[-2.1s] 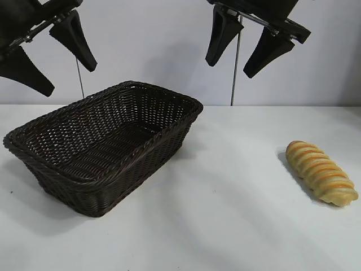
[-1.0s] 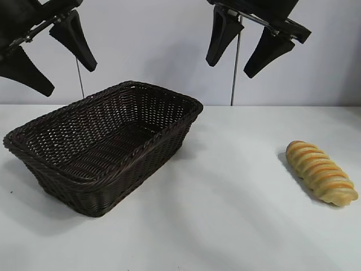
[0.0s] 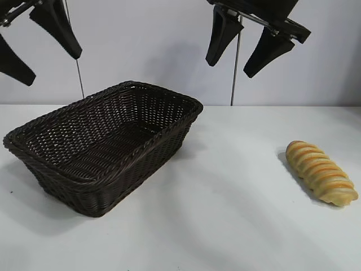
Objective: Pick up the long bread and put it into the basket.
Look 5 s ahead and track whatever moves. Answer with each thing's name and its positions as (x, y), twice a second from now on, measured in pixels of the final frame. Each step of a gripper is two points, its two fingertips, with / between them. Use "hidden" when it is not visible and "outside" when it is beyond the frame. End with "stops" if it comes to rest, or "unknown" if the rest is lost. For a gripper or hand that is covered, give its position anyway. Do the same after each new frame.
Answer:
dark wicker basket: (104, 147) (104, 147) (104, 147) (104, 147) (104, 147) (106, 148) (111, 151) (132, 138) (144, 148) (142, 156) (138, 156)
left gripper: (32, 83)/(78, 56) (1, 118)/(43, 98) (0, 139)/(45, 115) (0, 167)/(46, 138) (8, 189)/(55, 154) (20, 197)/(57, 166) (39, 183)/(48, 172) (51, 155)/(60, 149) (63, 146)/(72, 142) (68, 148)/(78, 145) (60, 146)/(80, 142)

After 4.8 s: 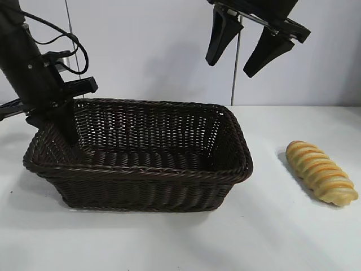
left gripper: (65, 147)/(75, 145) (49, 144)/(91, 136) (43, 110)/(82, 99) (59, 97)/(96, 78) (71, 87)/(107, 62) stops
right gripper: (210, 64)/(248, 76) (210, 64)/(248, 76) (210, 64)/(248, 76) (210, 64)/(248, 76) (213, 65)/(250, 76) (224, 72)/(262, 78) (246, 84)/(285, 88) (274, 100)/(315, 102) (302, 116)/(345, 116) (313, 126)/(356, 125) (313, 139)/(352, 137)

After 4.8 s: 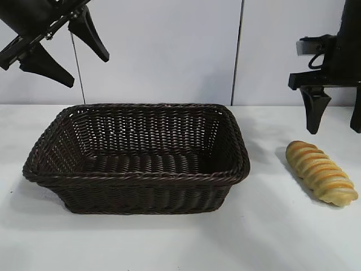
long ridged bread: (321, 173) (321, 172) (318, 168) (278, 126) (236, 89) (184, 108) (164, 128) (159, 147) (156, 161) stops
right gripper: (312, 133)/(355, 132) (314, 152)/(344, 149) (312, 166)/(330, 161) (273, 125)/(290, 120) (231, 89)/(247, 84) (180, 109)/(197, 103) (159, 130)/(178, 123) (150, 138)/(180, 131) (149, 125)/(189, 122) (185, 80)/(223, 85) (215, 54)/(251, 66)

